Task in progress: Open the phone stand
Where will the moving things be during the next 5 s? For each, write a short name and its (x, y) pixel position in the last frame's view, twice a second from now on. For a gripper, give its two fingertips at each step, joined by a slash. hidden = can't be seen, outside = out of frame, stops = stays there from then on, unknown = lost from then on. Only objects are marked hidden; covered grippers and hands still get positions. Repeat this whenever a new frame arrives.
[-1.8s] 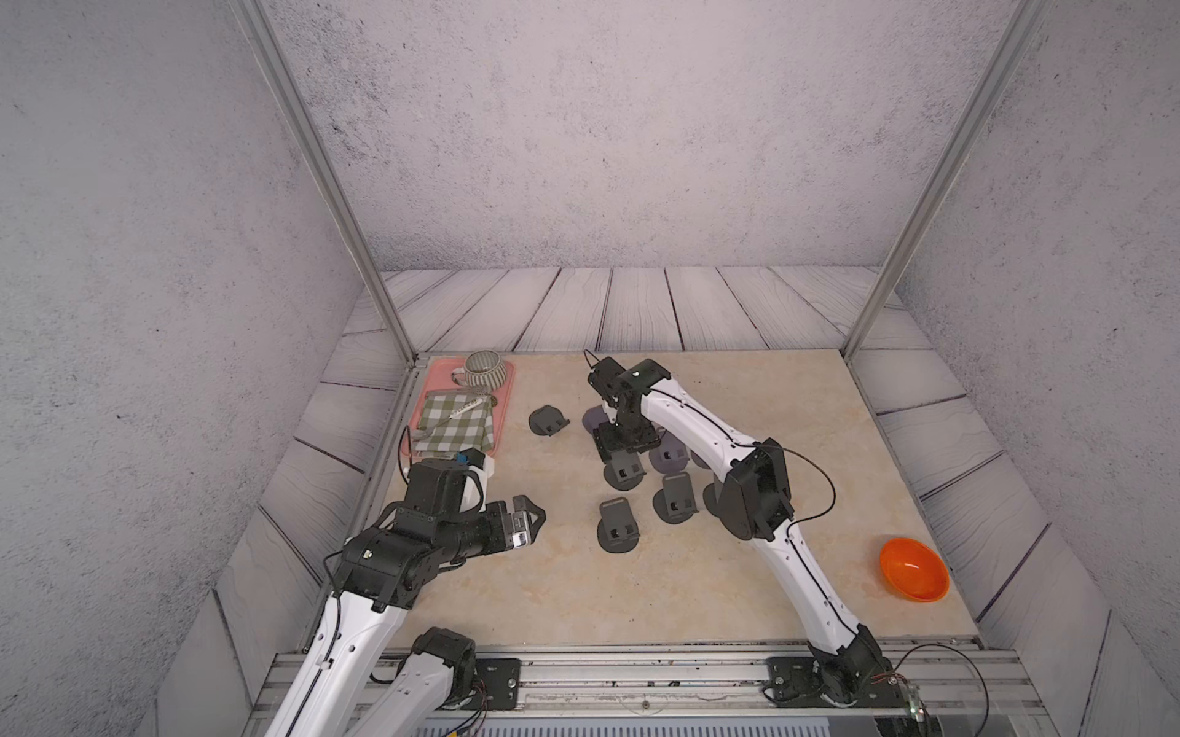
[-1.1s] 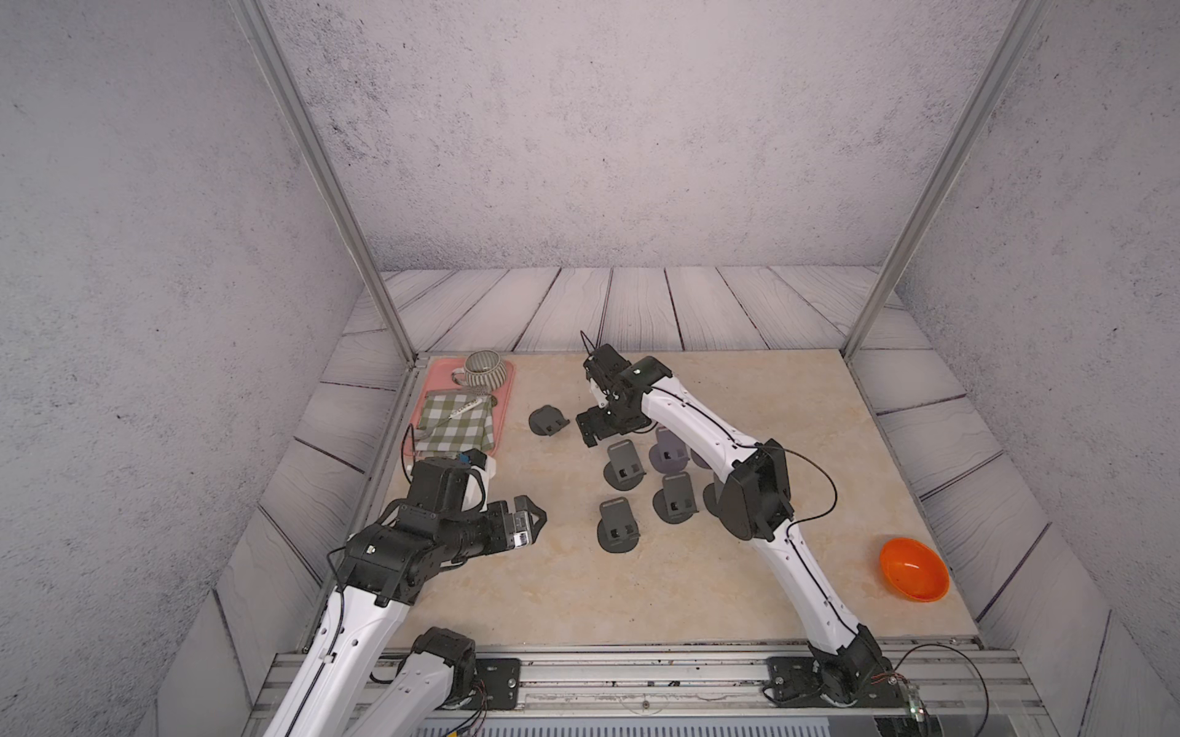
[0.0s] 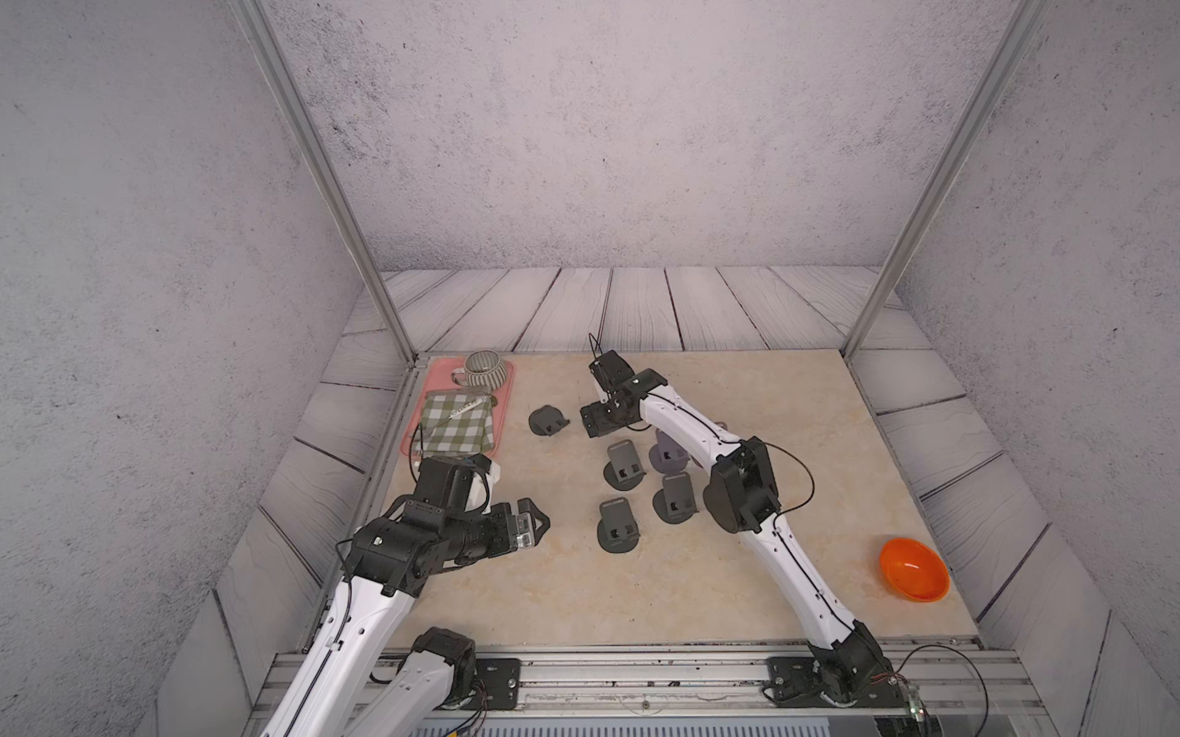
purple phone stand: (599, 420) (599, 420) (598, 413) (596, 396) (601, 407) (610, 418) (612, 424) (609, 435) (610, 434) (609, 437) (602, 455)
robot's left gripper: (502, 537)/(548, 523) (502, 545)/(546, 530) (502, 546)/(547, 531) (504, 533)/(548, 519) (516, 503)/(557, 488) (543, 473)/(570, 459) (566, 458)/(586, 443) (579, 452)/(598, 437) (602, 444)/(609, 437) (607, 442)/(608, 442) (596, 463)/(597, 463)
robot's right gripper: (588, 426)/(623, 415) (594, 431)/(618, 423) (594, 431)/(617, 423) (594, 408)/(617, 400) (599, 421)/(623, 412) (612, 435)/(637, 426) (614, 441)/(640, 432) (609, 455)/(636, 444) (609, 450)/(637, 439) (609, 455)/(637, 443) (606, 474)/(633, 462)

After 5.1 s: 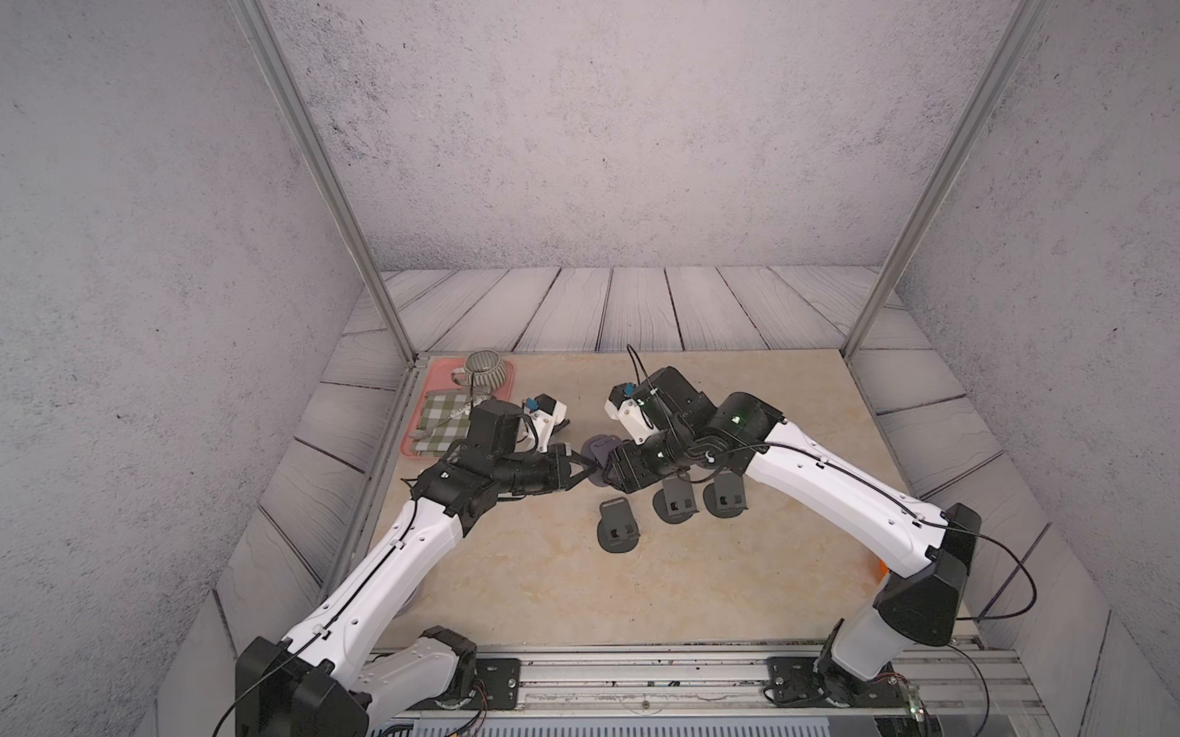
purple phone stand: (601, 459) (588, 470) (580, 482) (580, 488) (581, 492) (586, 485) (599, 473) (607, 462) (612, 455) (603, 456) (588, 462)
robot's left gripper: (593, 467)/(593, 467) (577, 479)/(578, 479) (567, 491)/(568, 491) (567, 493)/(567, 493) (565, 497)/(566, 497) (567, 491)/(568, 491) (582, 478)/(582, 478) (592, 470)/(593, 470) (596, 462)/(597, 462) (602, 457)/(602, 457) (566, 481)/(566, 481)
robot's right gripper: (605, 478)/(632, 465) (596, 487)/(621, 473) (585, 484)/(624, 459) (568, 496)/(606, 474) (566, 486)/(591, 473) (571, 478)/(595, 465) (585, 461)/(611, 447) (599, 448)/(627, 433) (611, 437)/(639, 423) (626, 435)/(655, 421) (630, 432)/(677, 408)

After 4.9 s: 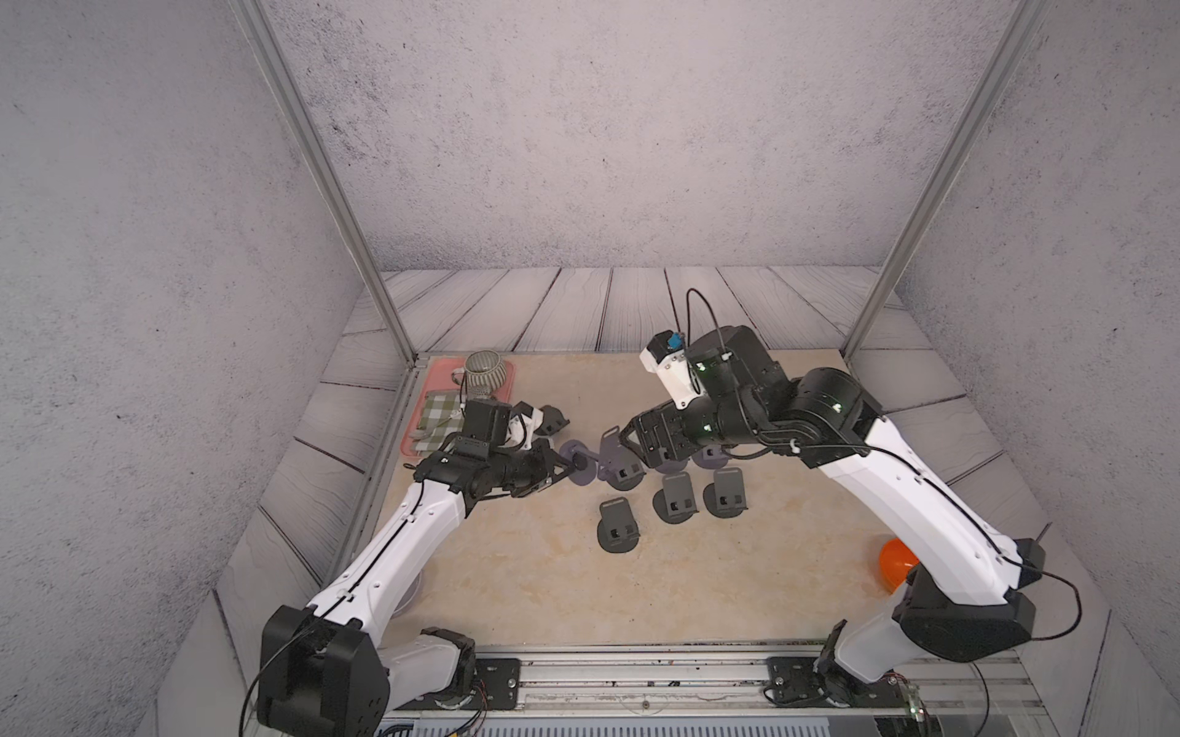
purple phone stand: (588, 461) (588, 469) (590, 468) (593, 467) (605, 459) (635, 443) (664, 426) (711, 418) (758, 411) (758, 435) (755, 446)
robot's left gripper: (574, 468)/(575, 468) (571, 478)/(571, 477) (577, 476)/(577, 476) (579, 476)/(580, 476) (581, 474)/(581, 474) (546, 496)/(578, 475) (540, 505)/(575, 483) (544, 508)/(580, 489) stops
robot's right gripper: (622, 437)/(670, 413) (606, 461)/(649, 437) (586, 462)/(627, 440) (582, 455)/(619, 439) (584, 448)/(611, 437) (604, 430)/(632, 420) (655, 406)/(685, 399) (717, 386)/(747, 382) (748, 389)/(778, 389) (748, 416)/(777, 417) (745, 433)/(772, 434)

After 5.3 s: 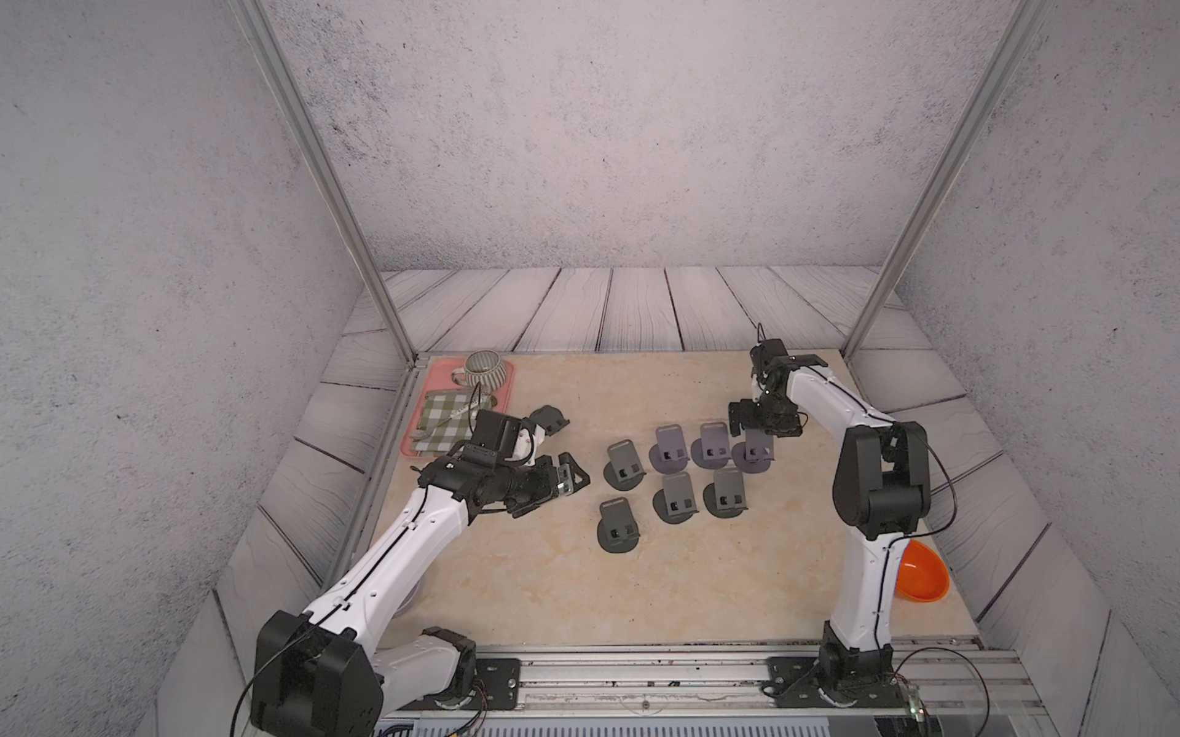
robot's left gripper: (550, 497)/(589, 480) (524, 477)/(569, 461) (504, 466)/(551, 452) (517, 447)/(560, 429) (533, 419)/(571, 403) (535, 427)/(570, 413) (543, 441)/(572, 429) (549, 441)/(571, 432) (541, 443)/(565, 435) (530, 450)/(557, 440) (535, 467)/(562, 459)
robot's right gripper: (735, 433)/(778, 435) (733, 417)/(777, 423) (732, 413)/(779, 418) (734, 420)/(782, 426) (740, 421)/(783, 430) (752, 435)/(797, 446) (755, 440)/(802, 453) (757, 444)/(804, 457) (752, 447)/(798, 460) (725, 436)/(768, 448) (697, 423)/(735, 439)

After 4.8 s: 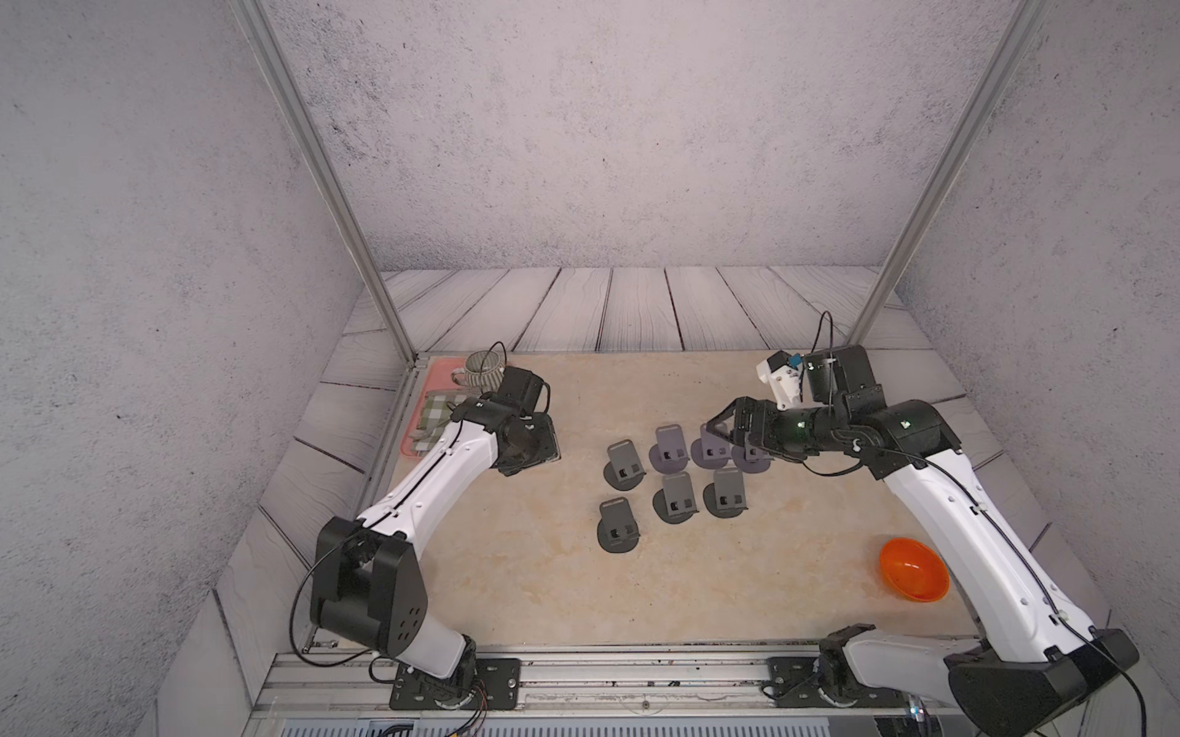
dark grey phone stand: (537, 435) (566, 443) (577, 447) (579, 448) (579, 450) (573, 450) (580, 450) (579, 454) (582, 458) stops
robot's left gripper: (527, 462)/(555, 453) (556, 474)/(584, 470) (568, 481)/(593, 477) (568, 485)/(593, 480) (569, 487)/(594, 482) (567, 490)/(591, 485) (567, 489)/(590, 485) (560, 494)/(595, 488) (560, 474)/(599, 467) (563, 460)/(597, 452) (569, 458)/(592, 452)
robot's right gripper: (709, 426)/(749, 440) (667, 424)/(703, 439) (625, 441)/(649, 448) (601, 441)/(619, 445) (587, 449)/(603, 452) (582, 456)/(583, 456) (594, 450)/(595, 450) (595, 453)/(596, 453) (597, 461)/(598, 461) stops

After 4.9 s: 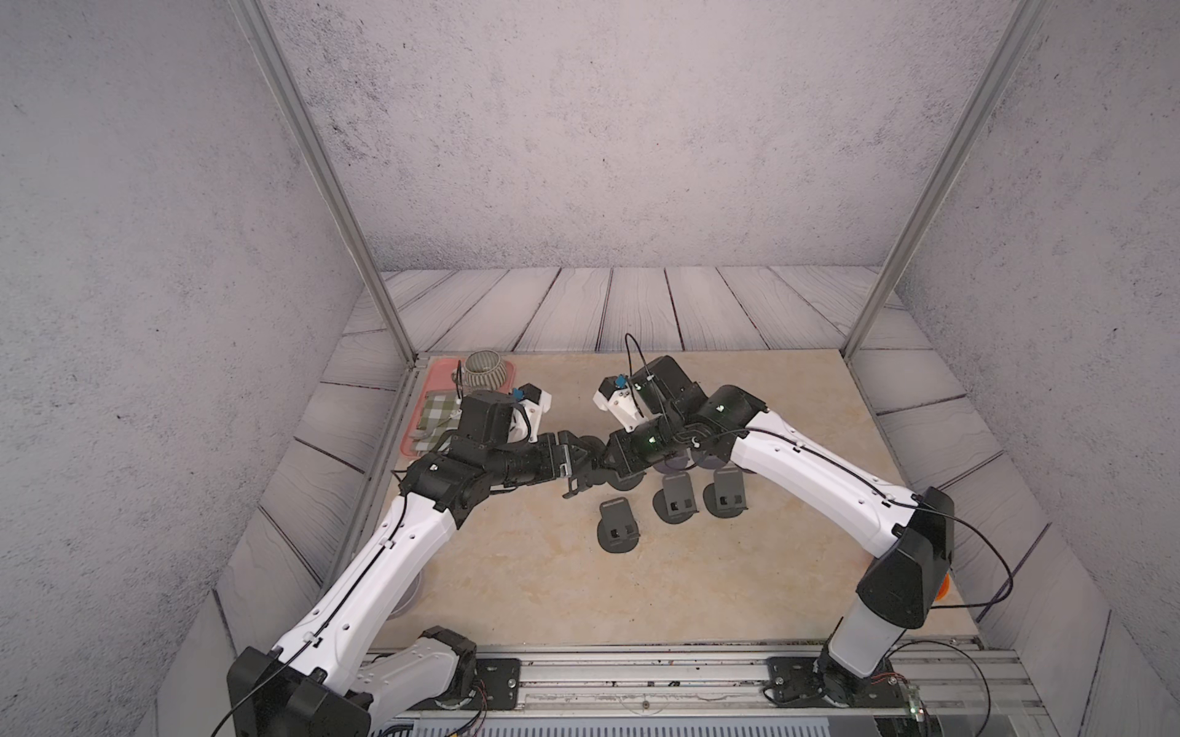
dark grey phone stand: (584, 462) (586, 462) (584, 462) (584, 461) (575, 457) (565, 460) (559, 462) (556, 468) (547, 480) (539, 481) (537, 475)
robot's left gripper: (568, 459)/(594, 452) (575, 457)/(591, 453) (569, 462)/(599, 454) (572, 459)/(595, 453) (562, 454)/(586, 448) (535, 453)/(561, 449) (522, 458)/(548, 453) (521, 460)/(548, 456) (514, 473)/(543, 467) (504, 476)/(535, 469) (523, 459)/(553, 454)
robot's right gripper: (599, 464)/(600, 464) (601, 464)/(602, 464) (600, 464)/(601, 464) (602, 462)/(603, 462) (596, 456)/(597, 456) (583, 456)/(583, 456) (576, 457)/(577, 457) (576, 460)/(577, 460) (599, 439)/(636, 445) (635, 456)/(676, 455) (671, 475)/(716, 472)

